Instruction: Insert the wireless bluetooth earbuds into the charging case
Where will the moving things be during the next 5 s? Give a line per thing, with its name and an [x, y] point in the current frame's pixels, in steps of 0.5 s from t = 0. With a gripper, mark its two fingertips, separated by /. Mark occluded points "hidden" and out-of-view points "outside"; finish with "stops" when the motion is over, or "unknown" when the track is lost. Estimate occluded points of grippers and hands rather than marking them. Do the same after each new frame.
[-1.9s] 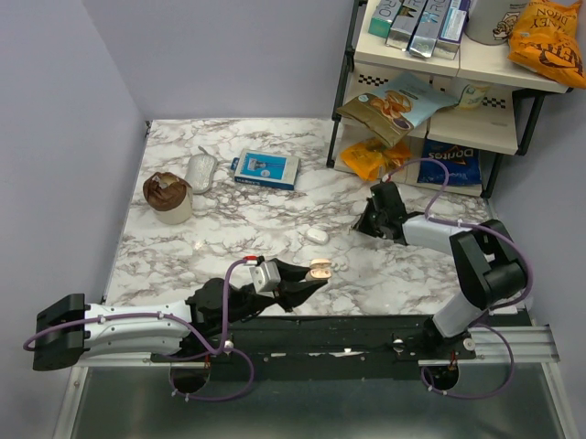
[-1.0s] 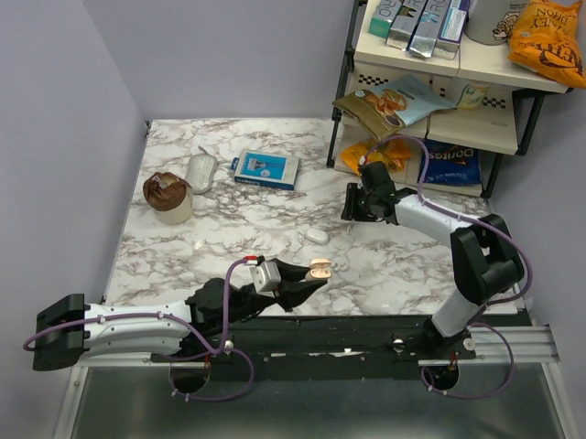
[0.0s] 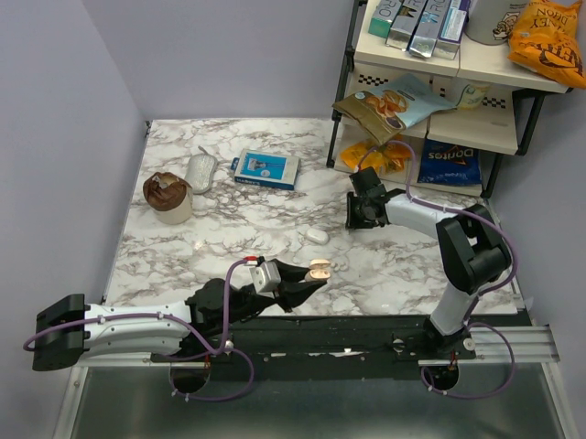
beige charging case: [320, 270] [316, 261] [310, 245] [309, 213] [318, 210] [323, 212] [326, 214] [323, 213] [322, 221] stops
beige earbud: [351, 230] hidden hidden [347, 183] [343, 192] [345, 196] [349, 198] [344, 209] [345, 219] [342, 225] [336, 224]
robot's left gripper: [323, 272]/[326, 280] [323, 271]/[326, 279] [315, 251]/[320, 258] [311, 209]/[317, 216] [324, 210]/[329, 218] [328, 211]/[332, 219] [332, 213]/[335, 221] [328, 213]/[330, 221] [329, 226]/[329, 235] stops
robot's right gripper: [346, 227]/[353, 227] [351, 229]/[351, 229] [346, 189]/[346, 189] [349, 180]/[349, 180] [343, 194]/[343, 194] [343, 194]/[343, 194] [350, 197]/[350, 197] [346, 208]/[346, 208] [344, 216]/[344, 216] [342, 223]/[342, 223] [336, 222]/[336, 222]

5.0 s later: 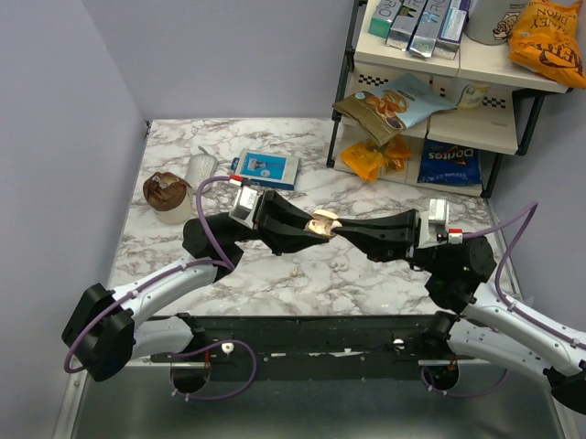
beige charging case: [322, 224] [322, 221] [322, 214] [323, 208] [324, 204] [323, 199] [323, 205] [323, 214] stops
beige earbud: [336, 224] [336, 220] [337, 212] [337, 204] [339, 202] [338, 201] [340, 200] [350, 203] [346, 213] [340, 215] [340, 216]
robot's left gripper: [330, 227]/[328, 236] [330, 224]/[328, 234] [329, 216]/[329, 225] [331, 210]/[331, 218] [331, 205]/[331, 214] [330, 199]/[331, 207] [331, 206]/[331, 214] [329, 216]/[329, 225] stops
robot's right gripper: [336, 222]/[336, 222] [337, 218]/[337, 218] [337, 209]/[337, 209] [338, 203]/[338, 203] [339, 201]/[339, 200] [338, 201]/[339, 199] [340, 201]/[341, 199] [352, 205]/[353, 203] [344, 212]/[345, 210] [339, 214]/[340, 212] [339, 216]/[340, 214]

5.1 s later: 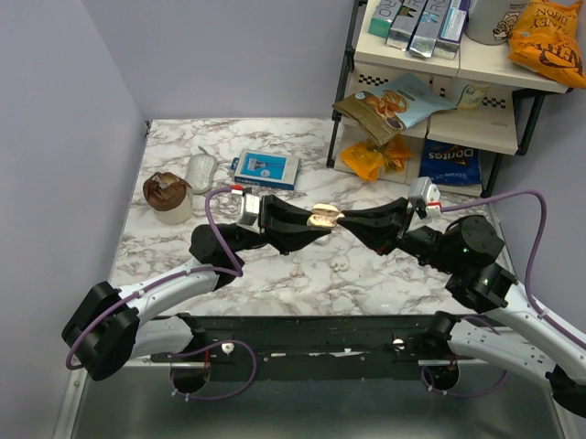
robot's right gripper: [338, 217]/[339, 214] [335, 218]/[335, 216] [338, 219]/[340, 217] [341, 217]/[342, 215] [337, 223]/[341, 214] [335, 231]/[347, 208] [348, 208]/[366, 191] [343, 209]/[361, 194] [340, 217]/[356, 200] [338, 221]/[353, 203] [345, 219]/[361, 202]

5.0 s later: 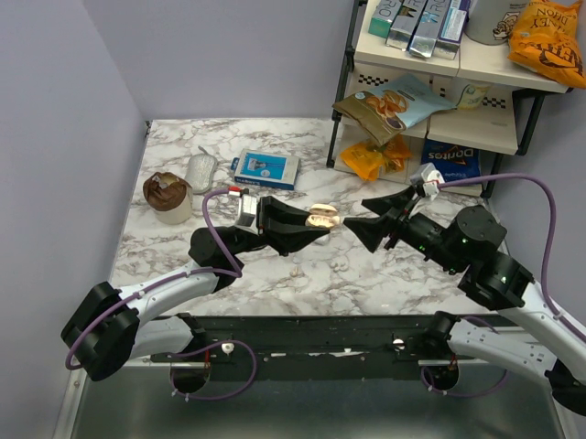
beige charging case: [321, 217] [321, 217] [322, 217] [322, 217] [323, 218] [323, 219] [323, 219] [322, 218] [320, 215] [312, 215] [310, 222]
robot's left gripper: [328, 218]/[329, 227] [328, 219]/[328, 227] [328, 219]/[328, 227] [329, 219]/[329, 227] [330, 221]/[331, 229] [330, 221]/[330, 229] [330, 221]/[330, 229] [330, 221]/[330, 230] [328, 217]/[328, 225] [319, 216]/[319, 224] [316, 225]/[316, 234]
robot's right gripper: [345, 219]/[361, 202] [339, 219]/[355, 202] [340, 220]/[356, 202] [338, 221]/[352, 202] [339, 221]/[353, 201] [347, 213]/[364, 195] [342, 214]/[359, 197] [341, 217]/[357, 200] [350, 219]/[366, 203] [349, 230]/[367, 204] [334, 226]/[351, 205]

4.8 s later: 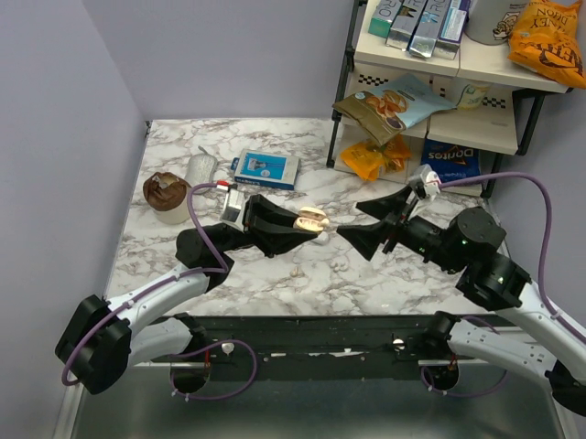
beige charging case: [310, 220] [310, 224] [310, 224] [311, 223] [313, 224] [296, 232] [279, 240] [266, 245] [261, 245] stops
beige earbud: [324, 222] [325, 227] [324, 228] [322, 228] [318, 229] [302, 235] [286, 242] [274, 247] [268, 247] stops
robot's left gripper: [316, 222]/[316, 231] [317, 227]/[316, 235] [317, 227]/[316, 235] [318, 226]/[317, 234] [321, 228]/[320, 236] [317, 228]/[317, 236] [279, 239]/[281, 249] [274, 245]/[276, 254] [269, 245]/[271, 254] stops
robot's right gripper: [339, 227]/[356, 205] [332, 226]/[349, 205] [331, 226]/[347, 204] [327, 228]/[342, 205] [322, 227]/[337, 205] [345, 216]/[366, 197] [311, 259]/[327, 246] [296, 275]/[309, 267] [291, 267]/[306, 266] [281, 271]/[296, 269] [288, 271]/[299, 269]

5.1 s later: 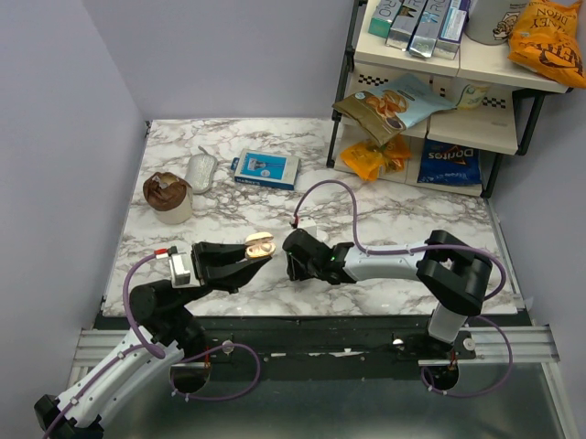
robot's right gripper: [289, 271]/[299, 269] [297, 272]/[301, 271] [330, 246]/[334, 244] [335, 231]/[339, 229] [334, 233]/[352, 226] [337, 234]/[348, 233] [337, 239]/[350, 237] [334, 239]/[345, 236] [337, 239]/[340, 238] [332, 239]/[335, 239] [345, 236]/[350, 241]

